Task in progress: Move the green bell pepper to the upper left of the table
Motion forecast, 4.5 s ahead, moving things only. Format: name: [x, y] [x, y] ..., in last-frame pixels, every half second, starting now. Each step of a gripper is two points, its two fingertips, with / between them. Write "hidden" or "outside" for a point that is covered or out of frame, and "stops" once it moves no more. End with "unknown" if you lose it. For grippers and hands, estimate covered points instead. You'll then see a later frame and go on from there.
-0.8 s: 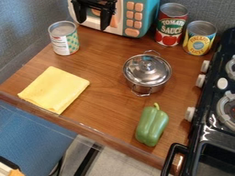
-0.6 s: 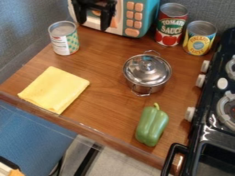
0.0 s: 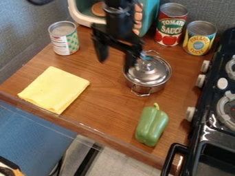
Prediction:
green bell pepper: [152, 125] [152, 125] [151, 125] [150, 124] [147, 122] [144, 112] [138, 71] [126, 35] [112, 32] [101, 39]
black robot gripper: [102, 62]/[127, 72] [121, 88]/[152, 101] [124, 112]/[157, 124] [124, 125]/[158, 138] [124, 129]/[157, 141] [123, 120]/[153, 132] [121, 80]/[147, 87] [112, 41]/[134, 46] [100, 36]/[119, 41] [89, 42]/[107, 48]

